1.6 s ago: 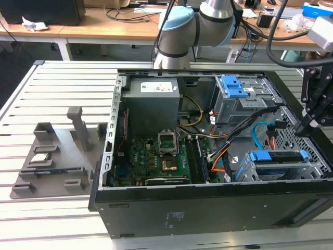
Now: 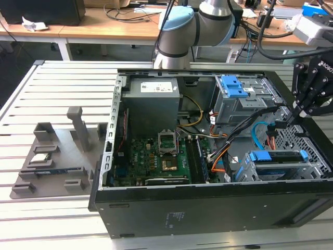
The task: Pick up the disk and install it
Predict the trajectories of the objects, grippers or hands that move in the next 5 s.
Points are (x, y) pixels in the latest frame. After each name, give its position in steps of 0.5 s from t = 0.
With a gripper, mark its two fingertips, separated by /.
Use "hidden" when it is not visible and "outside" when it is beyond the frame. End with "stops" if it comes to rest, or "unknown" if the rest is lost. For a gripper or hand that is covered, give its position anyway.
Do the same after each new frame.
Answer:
black power connector with red and orange wires: (275, 133) (275, 133) (275, 133) (275, 133) (275, 133) (275, 133) (275, 133) (275, 133) (275, 135) (276, 138) (277, 141)
black Robotiq gripper: (287, 119)/(290, 124) (284, 117)/(287, 125) (281, 115)/(284, 126) (278, 113)/(281, 126) (275, 111)/(278, 127) (275, 123)/(279, 130) (275, 125)/(278, 130) (275, 127)/(277, 130) (276, 131)/(278, 134) (277, 136)/(279, 139) (278, 142)/(280, 145)

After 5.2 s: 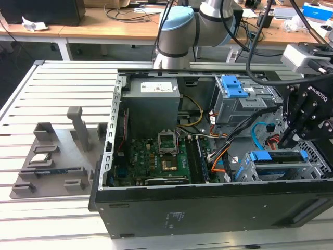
black power connector with red and orange wires: (278, 142) (281, 147) (283, 150) (286, 152) (286, 151) (285, 151) (285, 150) (285, 149) (284, 148) stops
black Robotiq gripper: (279, 145)/(281, 148) (283, 151)/(285, 154) (286, 156)/(288, 159) (288, 160)/(290, 164) (287, 159)/(290, 163) (287, 158)/(289, 162) (287, 157)/(289, 161) (286, 156)/(288, 160) (286, 154)/(288, 158) (285, 152)/(287, 155) (285, 151)/(287, 154)

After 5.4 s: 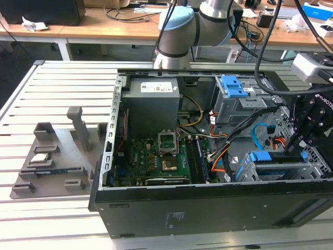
black Robotiq gripper: (285, 151)/(287, 154) (284, 150)/(286, 154) (284, 150)/(287, 154) (285, 151)/(287, 154) (284, 151)/(286, 155) (285, 149)/(287, 155) (286, 147)/(289, 156) (292, 135)/(296, 143) (296, 129)/(299, 136) (297, 128)/(300, 135) (296, 126)/(300, 135)

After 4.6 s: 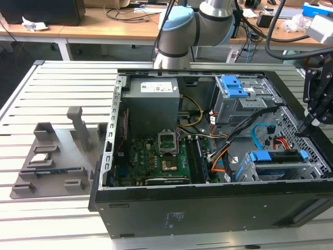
blue SATA data cable: (261, 134) (261, 134) (261, 134) (261, 134) (261, 134) (261, 134) (261, 134) (262, 134) (262, 136) (264, 139) (266, 140)
black Robotiq gripper: (298, 128)/(300, 135) (296, 126)/(300, 135) (293, 125)/(299, 135) (291, 123)/(298, 135) (277, 122)/(282, 134) (266, 121)/(270, 133) (262, 123)/(268, 133) (263, 127)/(267, 133) (264, 132)/(268, 137) (267, 143)/(271, 147) (271, 146)/(275, 151)

